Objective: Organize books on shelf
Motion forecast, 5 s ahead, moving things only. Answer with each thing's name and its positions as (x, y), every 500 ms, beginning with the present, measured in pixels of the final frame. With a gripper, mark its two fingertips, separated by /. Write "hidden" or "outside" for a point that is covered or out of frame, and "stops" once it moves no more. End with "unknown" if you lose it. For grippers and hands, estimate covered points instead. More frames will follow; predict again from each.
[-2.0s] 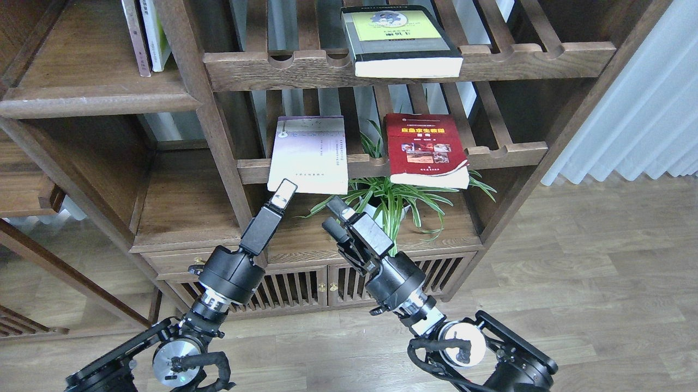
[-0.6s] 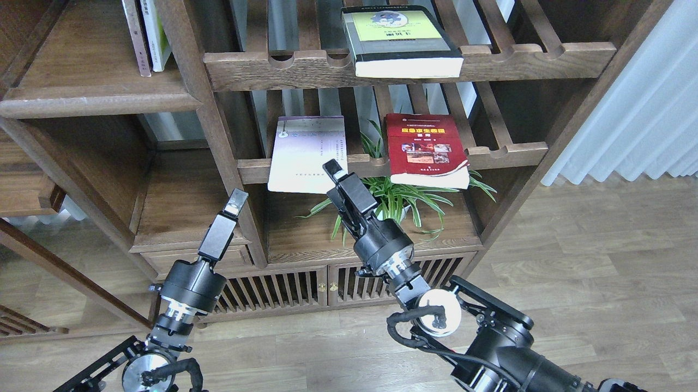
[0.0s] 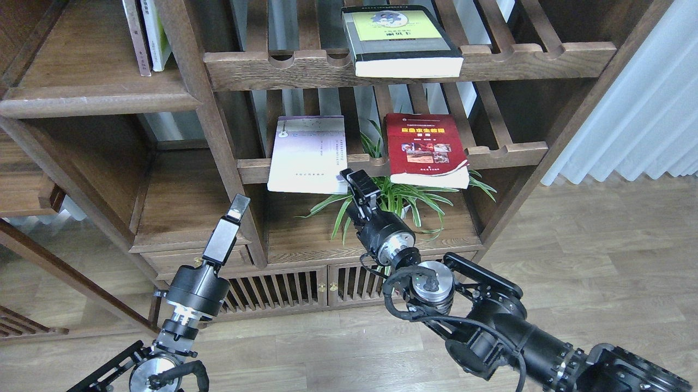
pale lavender book: (309, 155) (309, 155) (309, 155) (308, 154) (308, 154) (306, 153) (283, 142) (318, 143) (348, 157) (339, 196) (322, 222)
robot's left gripper: (220, 191)/(270, 215) (226, 192)/(275, 216) (229, 194)/(277, 217) (228, 193)/(277, 216) (228, 191)/(277, 214) (227, 193)/(276, 215) (215, 186)/(266, 206) (202, 183)/(254, 200) (185, 182)/(238, 197) (193, 180)/(241, 202) (234, 191)/(274, 223)
robot's right gripper: (368, 183)/(329, 201) (362, 174)/(325, 190) (353, 171)/(319, 186) (336, 175)/(316, 185) (340, 171)/(332, 174) (334, 166)/(332, 167) (311, 159)/(309, 160) (359, 167)/(357, 168) (387, 182)/(385, 183) (373, 225)/(371, 227) (358, 239)/(356, 241)

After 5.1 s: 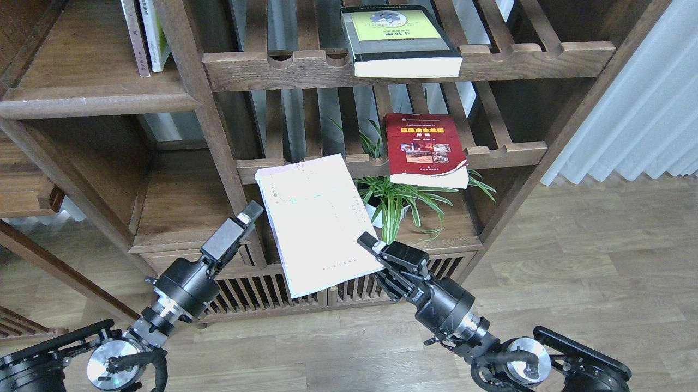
pale lavender book: (318, 225) (307, 243) (301, 250) (299, 252) (296, 257) (291, 262) (266, 258) (223, 242) (194, 211) (180, 171) (139, 141)
robot's left gripper: (246, 205)/(283, 238) (269, 213)/(302, 245) (280, 228)/(305, 255) (292, 236)/(296, 240) (291, 244)/(293, 248) (289, 248)/(291, 251) (263, 248)/(265, 250) (221, 229)/(222, 230) (187, 194)/(188, 197) (181, 159)/(182, 161) (139, 123)/(141, 126)
robot's right gripper: (354, 239)/(352, 241) (345, 254)/(344, 256) (338, 258)/(336, 261) (333, 264)/(330, 268) (333, 260)/(325, 271) (350, 247)/(324, 279) (380, 224)/(348, 255) (372, 225)/(340, 256) (377, 218)/(345, 250) (369, 217)/(337, 250) (357, 215)/(324, 249)

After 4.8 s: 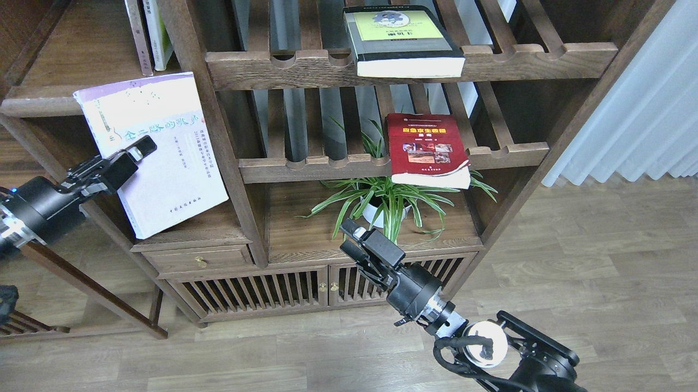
pale lavender book: (153, 155) (108, 111) (67, 55) (43, 25) (27, 13) (22, 8) (23, 7) (24, 5) (24, 5) (51, 5) (75, 5)
robot's left gripper: (150, 136)/(152, 139) (104, 104)/(107, 107) (44, 29)/(47, 32) outside outside outside outside outside outside outside outside
robot's right gripper: (358, 215)/(325, 249) (358, 215)/(324, 250) (357, 212)/(323, 247) (344, 215)/(310, 251) (341, 216)/(308, 252) (336, 213)/(302, 249) (322, 208)/(286, 245) (322, 210)/(286, 247) (324, 212)/(287, 250) (321, 220)/(284, 258) (319, 224)/(282, 263)

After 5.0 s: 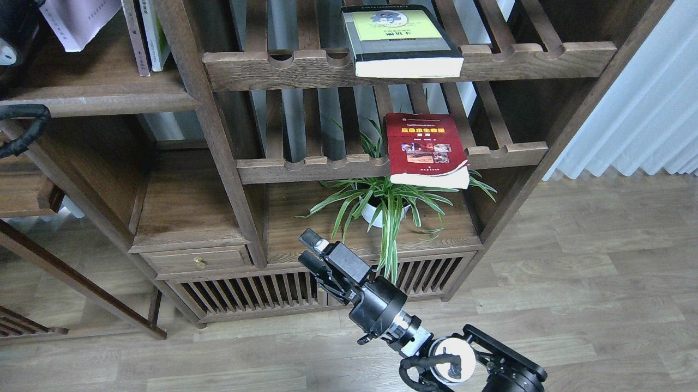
pale lavender book: (76, 5) (92, 9) (100, 14) (107, 21) (108, 29) stops
robot's left gripper: outside outside outside outside outside outside outside outside outside (220, 1)/(261, 25) (263, 140)/(297, 162)
robot's right gripper: (319, 224)/(282, 263) (319, 224)/(282, 264) (321, 226)/(284, 264) (322, 228)/(285, 266) (324, 228)/(287, 266) (330, 222)/(292, 259) (336, 218)/(298, 253) (345, 211)/(306, 244) (370, 197)/(329, 225) (372, 197)/(331, 225) (394, 192)/(353, 215)

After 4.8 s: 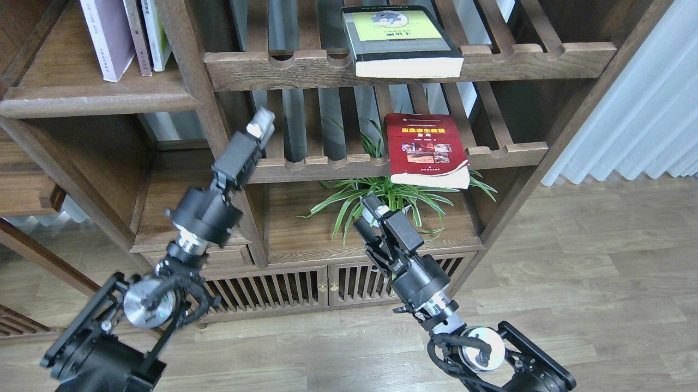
red book: (426, 150) (426, 150) (426, 150) (426, 150) (426, 150) (427, 149) (412, 144) (416, 159) (410, 188) (398, 220) (379, 253)
robot's left gripper: (262, 116)/(294, 138) (256, 165)/(295, 189) (250, 178)/(296, 207) (271, 187)/(316, 220) (277, 191)/(321, 225) (282, 194)/(325, 229) (298, 213)/(338, 250) (304, 209)/(348, 242) (293, 229)/(333, 265) (262, 216)/(297, 255) (285, 244)/(315, 286)
robot's right gripper: (384, 196)/(343, 221) (425, 183)/(383, 199) (449, 177)/(408, 187) (451, 164)/(411, 173) (445, 159)/(419, 164) (434, 160)/(430, 161) (423, 154)/(421, 154) (431, 177)/(429, 178) (450, 207)/(447, 208) (418, 237)/(415, 239) (394, 261)/(391, 263)

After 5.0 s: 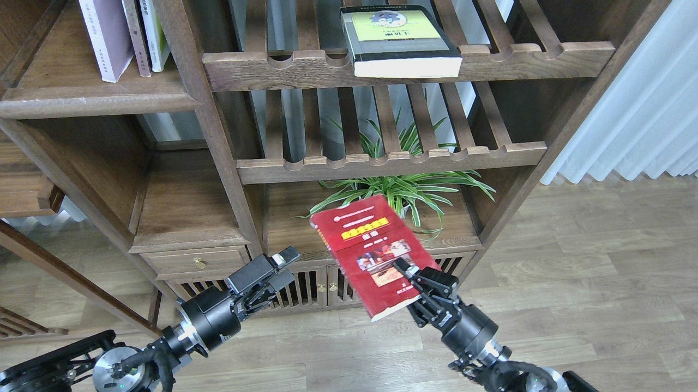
red book: (376, 256) (357, 264) (337, 273) (328, 277) (326, 279) (325, 276) (324, 274) (341, 265) (360, 248) (409, 189) (445, 131)
robot's left gripper: (286, 244)/(316, 287) (300, 263)/(329, 307) (314, 260)/(344, 305) (315, 258)/(344, 300) (326, 264)/(343, 290) (336, 275)/(338, 278) (335, 275)/(337, 278) (354, 266)/(357, 270) (378, 242)/(380, 246) (445, 186)/(449, 190) (454, 131)/(458, 136)
robot's right gripper: (391, 263)/(388, 265) (359, 277)/(356, 280) (350, 281)/(347, 284) (347, 283)/(343, 287) (346, 282)/(342, 286) (346, 280)/(340, 286) (365, 265)/(332, 299) (407, 228)/(370, 254) (424, 234)/(388, 253) stops

